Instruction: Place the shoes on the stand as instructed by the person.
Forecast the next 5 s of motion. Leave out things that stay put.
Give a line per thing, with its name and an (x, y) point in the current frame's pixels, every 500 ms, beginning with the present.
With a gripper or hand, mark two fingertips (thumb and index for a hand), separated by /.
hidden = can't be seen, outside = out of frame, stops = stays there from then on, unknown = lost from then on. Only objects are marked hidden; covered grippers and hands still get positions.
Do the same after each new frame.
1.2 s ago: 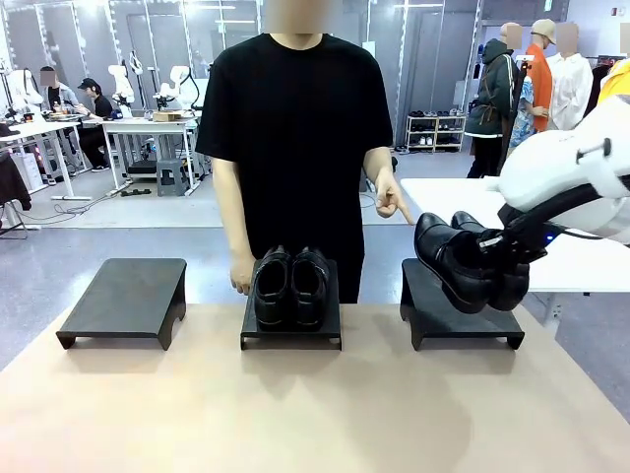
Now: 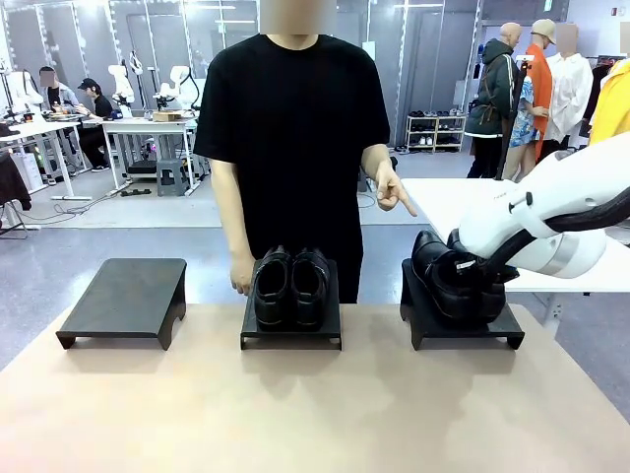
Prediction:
human hand on the left: (247, 290)/(241, 292) (247, 290)/(241, 292) (247, 289)/(241, 292) (247, 289)/(241, 292) (247, 289)/(241, 292) (248, 288)/(242, 292) (248, 288)/(242, 293) (242, 289)/(236, 294) (220, 291)/(215, 299) (219, 294)/(213, 302) (227, 297)/(221, 303)
human hand on the right: (380, 199)/(415, 216) (379, 201)/(414, 218) (376, 214)/(402, 227) (373, 229)/(387, 237) (366, 265)/(372, 269) (360, 272)/(367, 276) (357, 277)/(363, 282) (349, 282)/(354, 288) (339, 283)/(344, 287) stops
robot's right gripper: (468, 294)/(464, 293) (465, 300)/(461, 299) (482, 292)/(446, 290) (484, 287)/(447, 285) (486, 285)/(447, 282) (485, 285)/(446, 282) (485, 285)/(446, 282) (489, 264)/(448, 260) (537, 267)/(497, 250) outside/(628, 286) outside

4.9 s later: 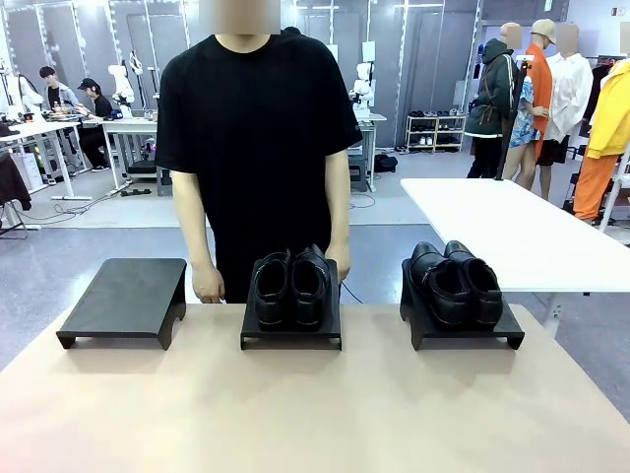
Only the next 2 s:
human hand on the left: (222, 297)/(217, 304) (246, 297)/(240, 303) stops
human hand on the right: (335, 280)/(340, 283) (351, 286)/(356, 292) (358, 295)/(363, 300) (364, 299)/(370, 304) (364, 300)/(370, 305)

